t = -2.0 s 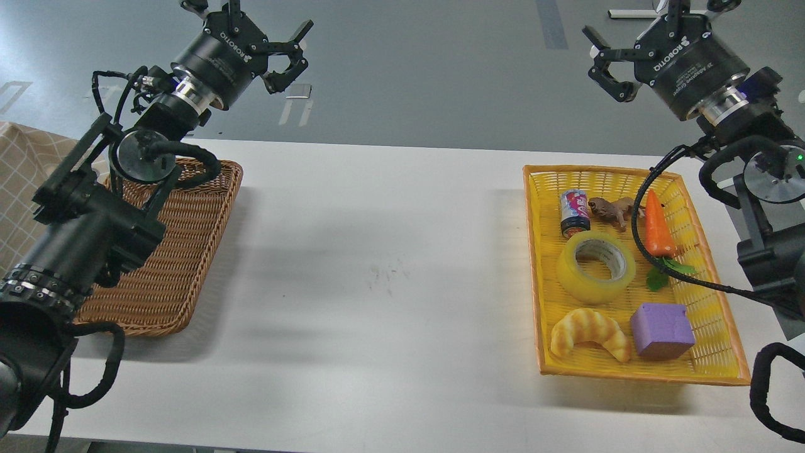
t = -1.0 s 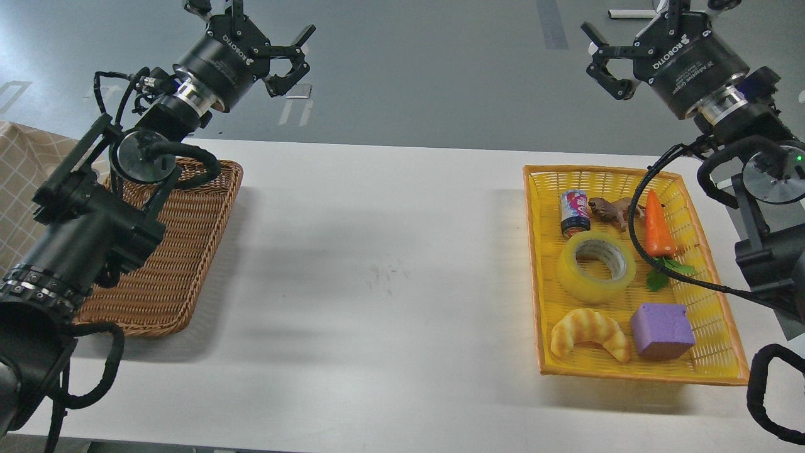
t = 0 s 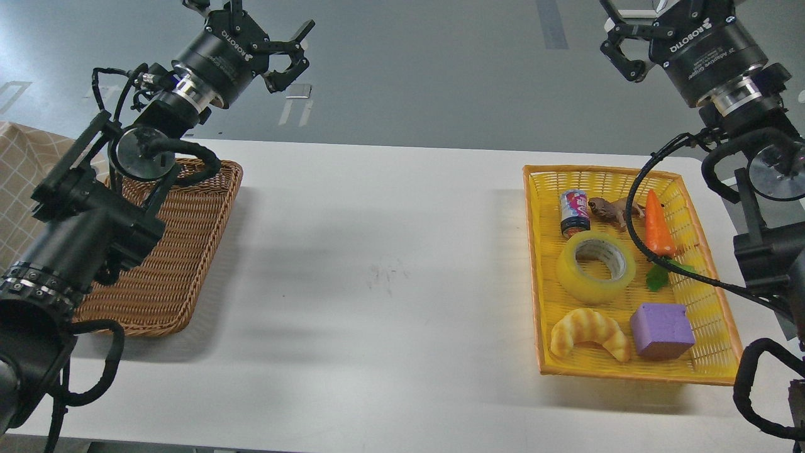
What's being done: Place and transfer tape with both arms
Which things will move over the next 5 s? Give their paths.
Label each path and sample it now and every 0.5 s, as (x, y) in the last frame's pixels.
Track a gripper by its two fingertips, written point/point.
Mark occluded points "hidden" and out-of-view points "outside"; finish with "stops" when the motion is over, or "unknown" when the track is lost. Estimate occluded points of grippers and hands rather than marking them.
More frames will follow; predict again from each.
robot's right gripper: outside outside outside/(600, 8) outside/(621, 50) outside/(714, 54) (743, 50)/(760, 100) (740, 98)/(781, 130) (692, 161)/(746, 173) (680, 200)/(736, 203) (648, 233)/(700, 232) (624, 251)/(672, 249)

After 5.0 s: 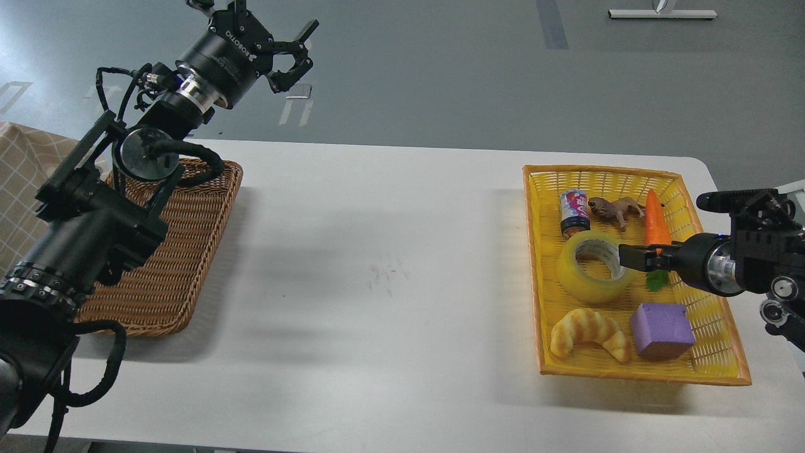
yellow tape roll: (596, 267) (596, 267) (596, 267) (599, 267) (598, 222) (594, 150) (517, 147) (452, 200) (415, 226) (397, 245) (401, 255)
robot's left gripper: outside/(310, 19) outside/(309, 20) outside/(310, 22) outside/(311, 22) outside/(308, 22) outside/(307, 19) outside/(309, 18) outside/(311, 4) outside outside outside
robot's right gripper: (621, 251)/(669, 249) (608, 262)/(648, 259) (606, 266)/(632, 264) (620, 266)/(620, 266) (621, 220)/(621, 220) (631, 142)/(631, 142) (535, 145)/(535, 145) (472, 193)/(472, 193) (431, 213)/(431, 213) (414, 241)/(414, 241) (417, 250)/(417, 250)

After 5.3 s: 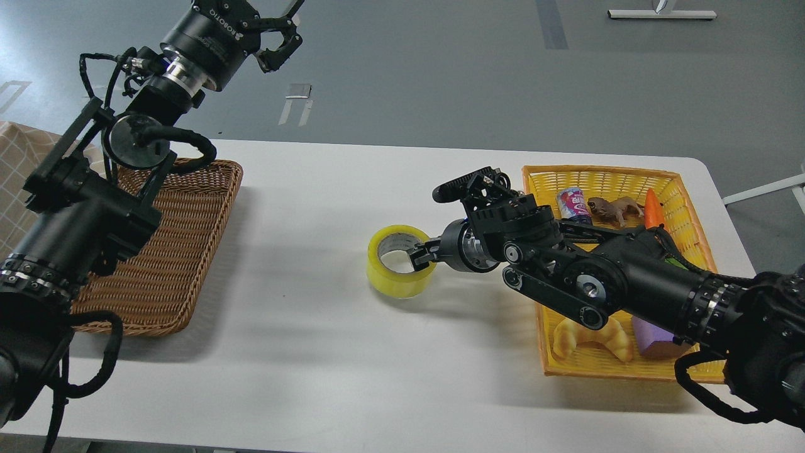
robot's left gripper: outside outside outside outside outside outside outside/(308, 7) outside/(310, 18) outside/(310, 35) outside/(328, 43) (368, 92)/(338, 118)
robot's right gripper: (421, 251)/(421, 251) (423, 255)/(423, 255) (418, 259)/(428, 255) (405, 262)/(442, 247) (398, 229)/(440, 215) (428, 159)/(473, 159) (556, 30)/(569, 75) outside/(640, 22) outside/(659, 32) outside/(666, 43) (736, 6)/(663, 60)

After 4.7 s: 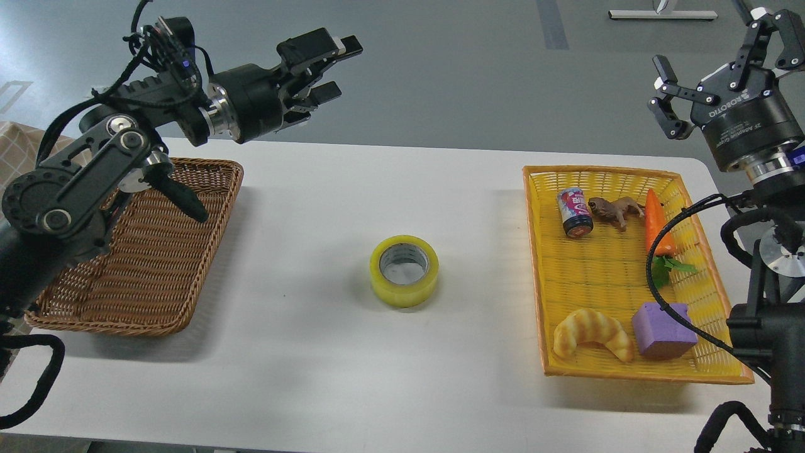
yellow tape roll: (404, 271) (404, 271) (404, 271) (404, 271) (404, 271) (404, 271) (404, 271) (404, 271) (408, 276) (397, 230) (342, 188)
robot's left gripper: (356, 44)/(337, 85) (378, 132)/(339, 139) (368, 192)/(324, 177) (403, 201)/(360, 183) (401, 233)/(358, 215) (399, 245)/(357, 224) (402, 257)/(364, 235) (399, 258)/(375, 245) (389, 259)/(389, 259) (381, 219)/(381, 219) (323, 149)/(323, 149)
robot's right gripper: outside/(665, 51) (733, 40)/(662, 86) (762, 54)/(685, 94) (755, 60)/(680, 100) (752, 60)/(678, 100) stops

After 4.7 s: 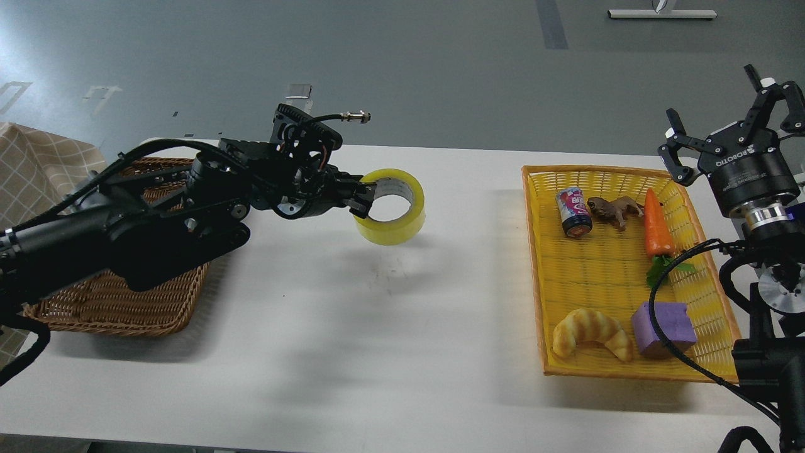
yellow tape roll: (389, 206) (308, 175) (229, 149) (176, 193) (153, 217) (142, 229) (140, 241) (145, 247) (148, 251) stops
robot's left gripper: (367, 184)/(367, 184) (287, 135)/(287, 135) (200, 126)/(200, 126) (147, 174)/(147, 174) (124, 198)/(124, 198) (113, 218)/(113, 218) (112, 227)/(112, 227) (120, 236)/(120, 236) (137, 239)/(95, 233) (152, 138)/(108, 150) outside/(221, 3)
robot's right gripper: (752, 66)/(678, 105) (748, 67)/(674, 106) (737, 70)/(665, 108) (734, 70)/(662, 108) (734, 71)/(662, 109) (734, 74)/(663, 112) (735, 74)/(663, 112) (733, 75)/(662, 113) (734, 74)/(662, 112) (734, 73)/(662, 111) (745, 43)/(669, 84)

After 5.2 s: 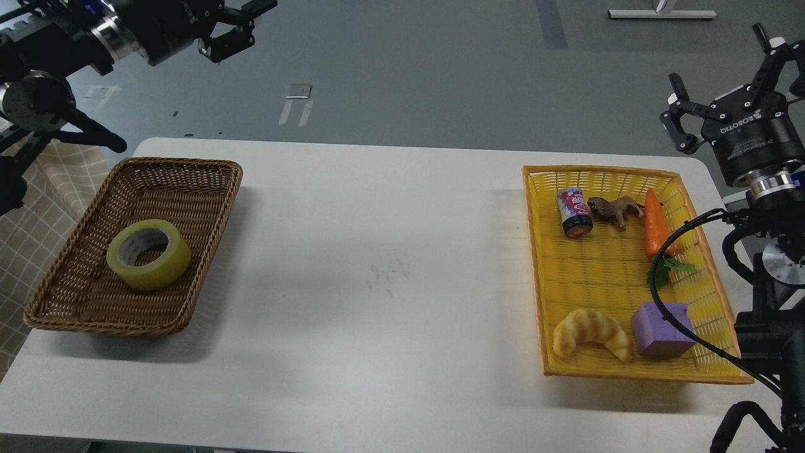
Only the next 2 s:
robot's left gripper: outside outside outside/(343, 13) outside/(344, 27) outside/(356, 54)
robot's right gripper: (760, 26)/(681, 70) (754, 10)/(675, 57) outside/(656, 50) outside/(641, 39) outside/(644, 43)

